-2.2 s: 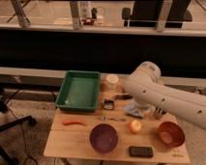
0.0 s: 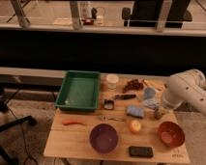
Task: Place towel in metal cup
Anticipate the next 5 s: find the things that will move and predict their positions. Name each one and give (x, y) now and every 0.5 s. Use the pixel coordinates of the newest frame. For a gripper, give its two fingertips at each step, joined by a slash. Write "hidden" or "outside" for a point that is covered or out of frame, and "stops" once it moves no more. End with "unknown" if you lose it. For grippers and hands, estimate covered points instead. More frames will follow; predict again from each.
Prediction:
light blue towel: (151, 103) (152, 104) (153, 105) (154, 105) (154, 106) (154, 106) (154, 108) (154, 109) (154, 111) (153, 107) (153, 104)
robot's right gripper: (160, 108)/(160, 107) (161, 109)/(161, 108) (163, 109)/(163, 108) (163, 109)/(163, 108) (163, 110)/(163, 109) (163, 111)/(163, 109) (163, 112)/(164, 110) (163, 113)/(163, 112) (164, 115)/(164, 114) (162, 111)/(162, 110) (162, 108)/(162, 107)

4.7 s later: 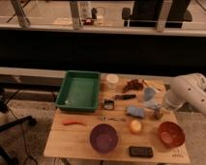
light blue towel: (152, 104) (154, 103) (154, 103) (153, 103) (152, 102) (152, 102) (153, 102) (152, 107) (153, 112) stops
robot's right gripper: (161, 109)/(161, 108) (163, 108)/(164, 107) (164, 108)/(165, 107) (162, 107)/(162, 106) (160, 106)/(161, 105) (161, 106)/(161, 105) (160, 111)/(162, 100) (160, 116)/(162, 96) (160, 116)/(163, 96) (159, 119)/(162, 99) (158, 121)/(160, 102)

